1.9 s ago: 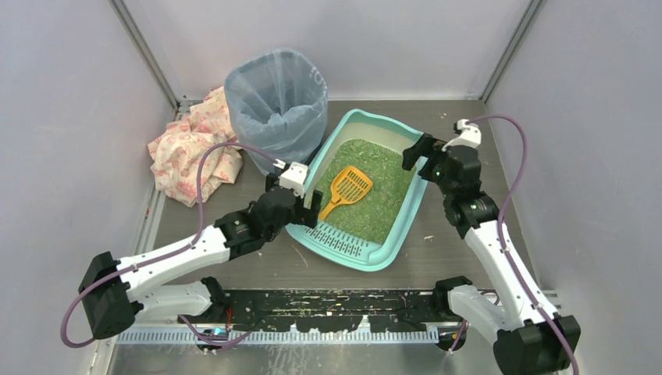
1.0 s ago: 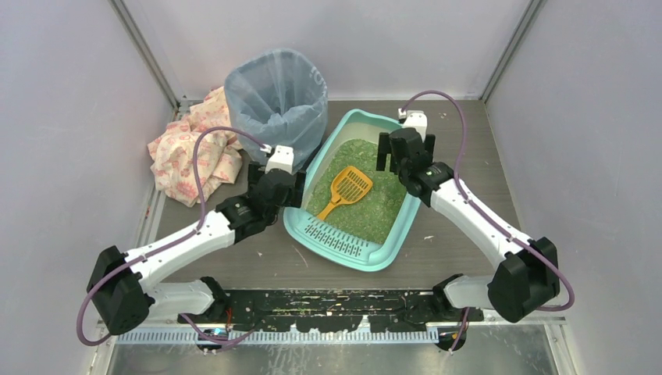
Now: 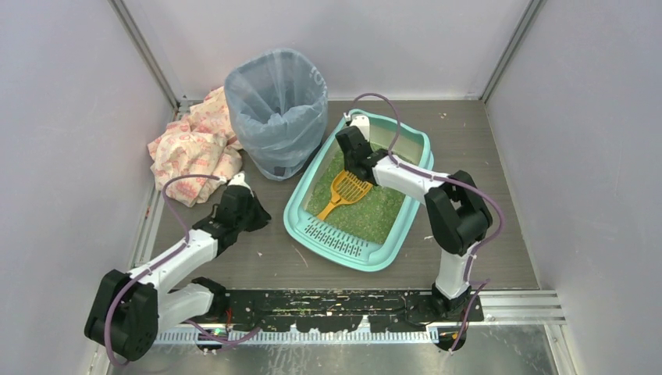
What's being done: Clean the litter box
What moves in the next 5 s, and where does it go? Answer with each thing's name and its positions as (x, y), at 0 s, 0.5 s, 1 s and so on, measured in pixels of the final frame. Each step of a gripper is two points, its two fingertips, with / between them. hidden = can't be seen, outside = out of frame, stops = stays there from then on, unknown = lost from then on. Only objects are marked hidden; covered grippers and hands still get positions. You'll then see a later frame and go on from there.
orange slotted litter scoop: (346, 191) (344, 194) (345, 195) (345, 196) (345, 196) (344, 194) (351, 194) (358, 195) (362, 195) stops
teal litter box with green litter: (359, 190) (358, 190) (357, 189) (357, 189) (357, 189) (356, 188) (363, 186) (370, 184) (375, 184) stops
robot's left gripper: (269, 216)/(269, 216) (280, 214)/(280, 214) (287, 217)/(287, 217) (288, 211)/(289, 211) (293, 211)/(293, 211) (293, 213)/(293, 213) (304, 223)/(305, 223) (320, 223)/(320, 223) (328, 225)/(328, 225) (304, 221)/(307, 220) (267, 206)/(285, 206)
robot's right gripper: (356, 160)/(356, 160) (342, 162)/(342, 162) (333, 158)/(333, 158) (332, 157)/(332, 157) (334, 154)/(334, 154) (335, 143)/(335, 143) (334, 139)/(334, 139) (339, 137)/(339, 137) (343, 140)/(343, 140) (354, 134)/(355, 134) (356, 138)/(373, 142)

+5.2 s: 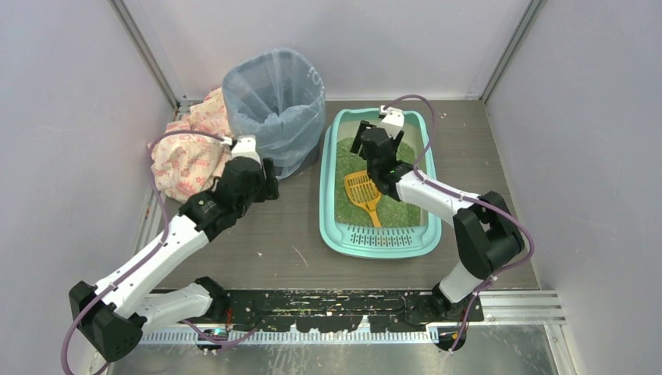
orange slotted litter scoop: (364, 194) (364, 194) (364, 194) (363, 194) (364, 193) (369, 186) (375, 175) (374, 169) stops
robot's left gripper: (255, 182)/(276, 181) (249, 151)/(266, 147) (276, 183)/(292, 185) (282, 186)/(297, 189) (281, 187)/(296, 189) (280, 187)/(298, 189) (293, 170)/(319, 173) (298, 168)/(323, 172) (295, 169)/(320, 174) (291, 167)/(317, 171) (296, 169)/(321, 175)
robot's right gripper: (361, 137)/(383, 143) (371, 145)/(391, 149) (378, 167)/(396, 170) (375, 189)/(389, 190) (379, 191)/(380, 191) (383, 178)/(383, 178) (391, 167)/(392, 167) (387, 161)/(387, 161) (385, 154)/(386, 154) (380, 148)/(381, 148) (382, 155)/(382, 155)

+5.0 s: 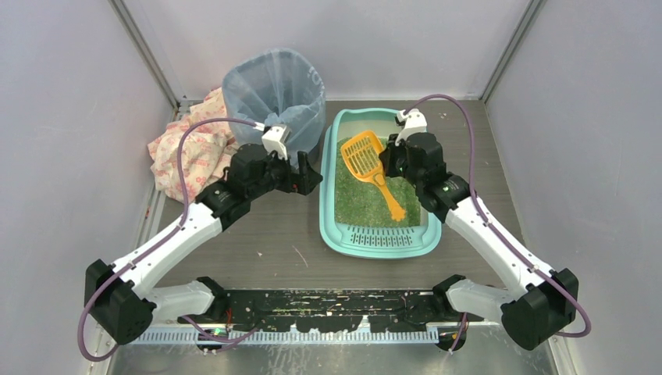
orange slotted litter scoop: (370, 168) (371, 169) (368, 183) (363, 194) (354, 202) (352, 198) (349, 191) (343, 173) (338, 149) stops
robot's left gripper: (296, 169)/(321, 175) (289, 165)/(314, 170) (291, 163)/(314, 168) (303, 165)/(323, 170) (322, 173)/(336, 177) (337, 185)/(337, 185) (334, 179)/(334, 179) (320, 166)/(321, 166) (310, 139)/(310, 139) (313, 141)/(313, 141) (319, 142)/(319, 142)
robot's right gripper: (382, 155)/(383, 155) (383, 156)/(384, 156) (377, 170)/(378, 170) (368, 180)/(369, 179) (357, 187)/(358, 187) (356, 183)/(356, 183) (364, 166)/(394, 160) (381, 160)/(412, 159) (382, 164)/(412, 160) (366, 164)/(389, 154) (366, 156)/(388, 144)

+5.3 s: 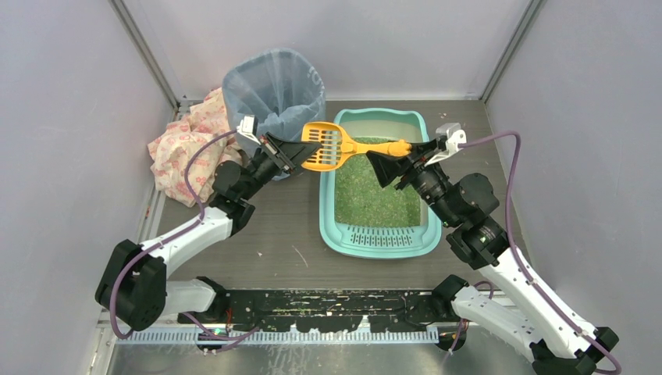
orange slotted litter scoop: (343, 147) (346, 149) (348, 149) (349, 150) (350, 148) (350, 147) (351, 148) (352, 146) (353, 146) (373, 131) (396, 131)
robot's left gripper: (320, 142)/(320, 142) (324, 145)/(324, 145) (325, 145)/(325, 145) (328, 146)/(328, 146) (328, 145)/(328, 145) (328, 143)/(328, 143) (329, 144)/(329, 143) (332, 139)/(332, 139) (334, 139)/(333, 139) (338, 151)/(335, 144) (312, 158)/(326, 160)
robot's right gripper: (368, 150)/(387, 141) (372, 145)/(389, 137) (374, 142)/(382, 138) (371, 143)/(376, 140) (372, 140)/(382, 136) (367, 141)/(379, 136) (368, 141)/(373, 138) (370, 142)/(379, 138) (371, 145)/(376, 142) (384, 134)/(390, 132) (417, 126)/(424, 127)

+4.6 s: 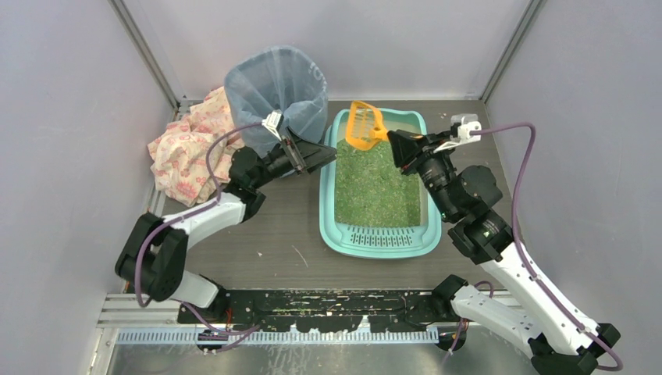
orange slotted litter scoop: (376, 128) (398, 131) (402, 144) (394, 155) (384, 158) (374, 161) (371, 164) (377, 158) (389, 149) (394, 143) (394, 144)
green litter clumps: hidden hidden hidden hidden hidden hidden hidden (358, 160) (366, 150) (371, 143) (372, 145)
robot's left gripper: (335, 156)/(336, 149) (311, 160)/(325, 163) (307, 165)/(323, 170) stops
robot's right gripper: (391, 130)/(397, 129) (412, 127)/(419, 128) (416, 135)/(422, 137) (398, 143)/(403, 145) (392, 145)/(396, 146) (376, 148)/(379, 150) (377, 153)/(380, 155) (389, 152)/(392, 154) (411, 142)/(413, 144) (421, 138)/(421, 140) (422, 142)/(422, 144)

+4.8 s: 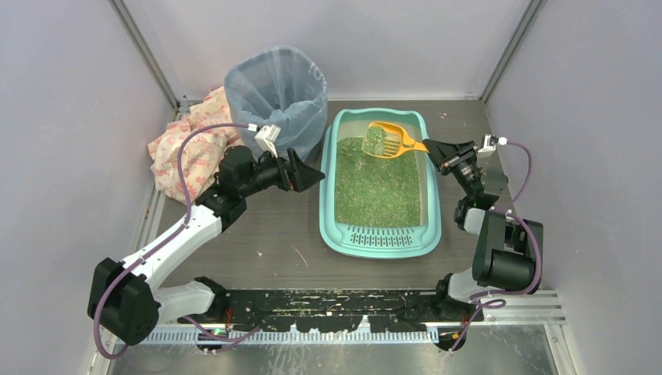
orange slotted litter scoop: (397, 142) (389, 148) (393, 149) (392, 153) (387, 124) (382, 86) (324, 75) (284, 97) (286, 99) (337, 52) (374, 85)
green litter clumps: (374, 141) (369, 150) (377, 151) (377, 157) (372, 128) (365, 89) (309, 83) hidden hidden hidden hidden
robot's left gripper: (306, 169)/(323, 173) (307, 169)/(324, 172) (307, 170)/(323, 173) (306, 170)/(323, 173) (306, 171)/(322, 174) (302, 171)/(320, 173) (301, 172)/(318, 174) (299, 178)/(317, 180) (299, 178)/(317, 181) (301, 181)/(319, 183) (303, 182)/(320, 184)
robot's right gripper: (425, 140)/(425, 142) (418, 143)/(418, 145) (424, 143)/(424, 145) (420, 147)/(421, 149) (425, 130)/(425, 133) (414, 84)/(414, 86) (347, 54)/(349, 56) (288, 89)/(293, 87) (282, 89)/(288, 86) (352, 44)/(356, 45) (409, 94)/(412, 96)

